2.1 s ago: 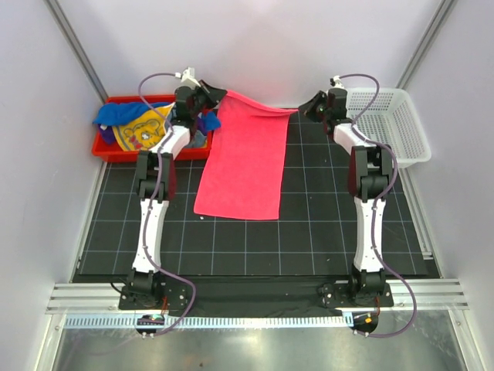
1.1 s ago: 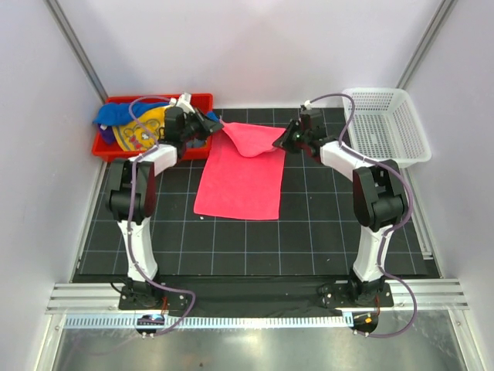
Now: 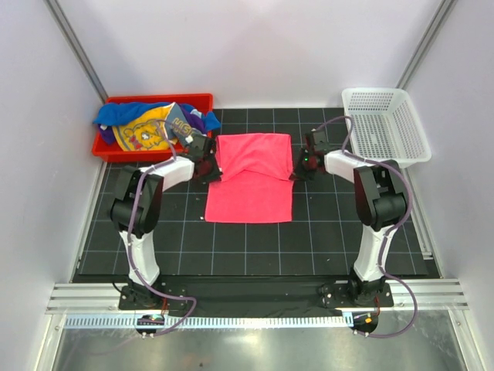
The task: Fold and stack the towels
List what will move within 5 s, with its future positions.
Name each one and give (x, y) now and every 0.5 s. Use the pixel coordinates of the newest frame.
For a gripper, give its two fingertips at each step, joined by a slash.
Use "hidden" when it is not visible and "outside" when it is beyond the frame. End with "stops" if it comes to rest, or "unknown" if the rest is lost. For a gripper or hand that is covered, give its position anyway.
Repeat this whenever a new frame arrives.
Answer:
pink towel: (252, 177) (269, 185) (268, 186) (268, 187) (268, 189) (268, 187) (266, 165) (265, 154) (264, 161) (264, 168) (266, 180)
robot's left gripper: (220, 179)/(220, 179) (235, 190)/(235, 190) (228, 164)/(228, 164) (225, 154)/(225, 154) (224, 178)/(224, 178) (228, 161)/(228, 161) (222, 87)/(222, 87) (224, 79)/(224, 79) (223, 91)/(223, 91) (217, 113)/(217, 113) (222, 145)/(222, 145)
robot's right gripper: (292, 179)/(292, 179) (309, 184)/(310, 184) (310, 154)/(310, 154) (314, 148)/(314, 148) (316, 169)/(317, 169) (312, 154)/(312, 154) (311, 85)/(311, 85) (310, 74)/(311, 74) (307, 91)/(307, 91) (308, 105)/(308, 105) (311, 140)/(311, 140)

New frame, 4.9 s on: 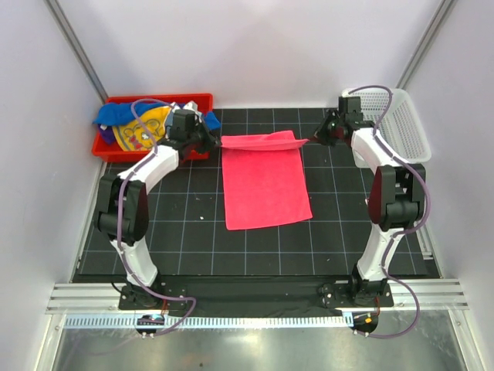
pink towel: (266, 180) (266, 182) (265, 170) (265, 178) (266, 183) (266, 185) (266, 185) (266, 186) stops
robot's left gripper: (221, 143)/(221, 143) (223, 151)/(223, 151) (220, 115)/(220, 115) (220, 133)/(220, 133) (221, 161)/(221, 161) (226, 176)/(226, 176) (223, 169)/(223, 169) (222, 173)/(222, 173) (228, 195)/(228, 195) (230, 207)/(230, 207) (228, 201)/(228, 201)
robot's right gripper: (310, 138)/(310, 138) (315, 145)/(316, 145) (318, 98)/(318, 99) (316, 122)/(317, 122) (318, 151)/(318, 151) (317, 169)/(318, 170) (319, 158)/(319, 158) (315, 169)/(315, 169) (314, 195)/(315, 195) (315, 204)/(315, 204) (318, 193)/(318, 193)

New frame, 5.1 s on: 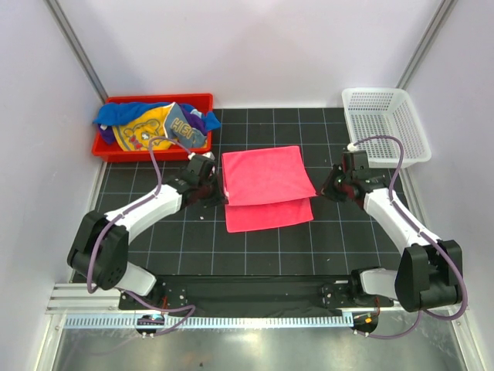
robot's left gripper: (227, 201)/(227, 201) (226, 212)/(226, 212) (227, 218)/(227, 218) (228, 207)/(228, 207) (225, 225)/(233, 223) (214, 161)/(225, 155) (220, 160)/(230, 154) (221, 163)/(230, 158) (226, 165)/(233, 161) stops
robot's right gripper: (318, 193)/(318, 193) (318, 208)/(318, 209) (317, 216)/(318, 216) (318, 201)/(318, 201) (315, 215)/(322, 218) (305, 149)/(314, 155) (297, 144)/(306, 150) (298, 150)/(306, 155) (298, 153)/(305, 158) (295, 155)/(302, 160) (295, 153)/(301, 158)

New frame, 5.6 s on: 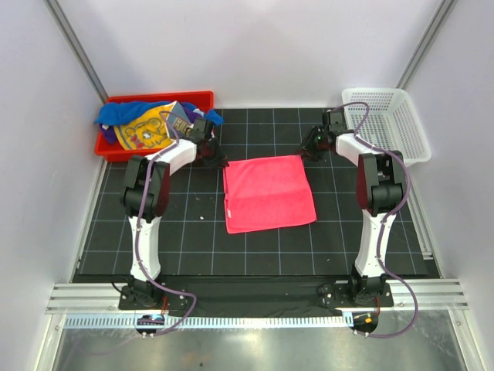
pink towel: (269, 195) (269, 195) (269, 195) (269, 195) (268, 194) (268, 192) (269, 190) (270, 176) (272, 172) (280, 179) (280, 190)
robot's left gripper: (226, 166)/(228, 165) (224, 166)/(229, 164) (224, 166)/(228, 163) (224, 165)/(227, 164) (225, 164)/(225, 164) (225, 163)/(225, 163) (228, 151)/(228, 151) (225, 141)/(225, 141) (224, 145)/(224, 145) (226, 160)/(226, 160) (222, 164)/(222, 164)
robot's right gripper: (295, 153)/(301, 158) (294, 156)/(300, 160) (294, 156)/(300, 160) (293, 154)/(301, 159) (293, 153)/(300, 158) (297, 155)/(298, 156) (303, 153)/(303, 154) (312, 133)/(313, 134) (322, 136)/(323, 136) (334, 146)/(335, 146) (334, 149)/(334, 149)

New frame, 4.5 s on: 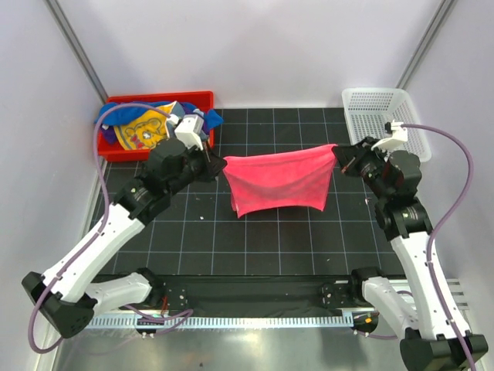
pink towel: (280, 179) (280, 192) (271, 188) (271, 171) stops
robot's left gripper: (226, 161)/(226, 161) (222, 163)/(222, 163) (225, 150)/(225, 150) (227, 139)/(227, 139) (223, 133)/(233, 129) (226, 154)/(236, 151) (230, 191)/(240, 187) (231, 194)/(240, 190) (233, 197)/(241, 193) (235, 198)/(241, 195) (238, 197)/(240, 196)
robot's right gripper: (335, 147)/(336, 147) (332, 149)/(333, 149) (307, 150)/(308, 150) (304, 129)/(306, 130) (304, 128)/(312, 132) (313, 146)/(321, 150) (318, 175)/(327, 180) (317, 186)/(325, 190) (317, 188)/(325, 191) (314, 188)/(322, 192) (313, 191)/(320, 195)

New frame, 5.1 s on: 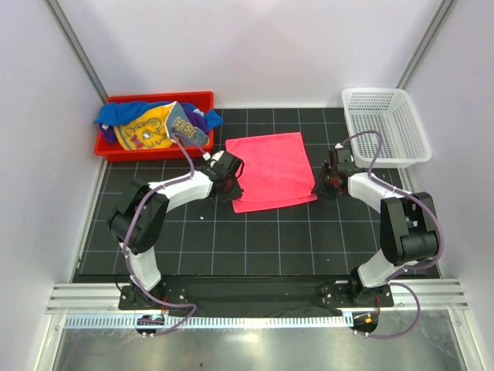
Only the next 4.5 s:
pink towel: (271, 173) (271, 173) (272, 172) (269, 159) (268, 147) (268, 140) (270, 134) (272, 131) (271, 147) (272, 157)
robot's left gripper: (238, 197)/(239, 196) (238, 197)/(238, 197) (237, 171)/(237, 171) (226, 100)/(226, 100) (226, 96)/(226, 96) (225, 78)/(225, 78) (226, 69)/(226, 69) (227, 63)/(227, 63) (228, 93)/(228, 93) (225, 111)/(225, 111)
robot's right gripper: (312, 192)/(319, 195) (315, 192)/(315, 192) (313, 161)/(313, 161) (304, 111)/(304, 111) (310, 81)/(310, 81) (310, 69)/(310, 69) (314, 51)/(314, 51) (316, 51)/(316, 51) (314, 81)/(315, 82) (318, 103)/(319, 103)

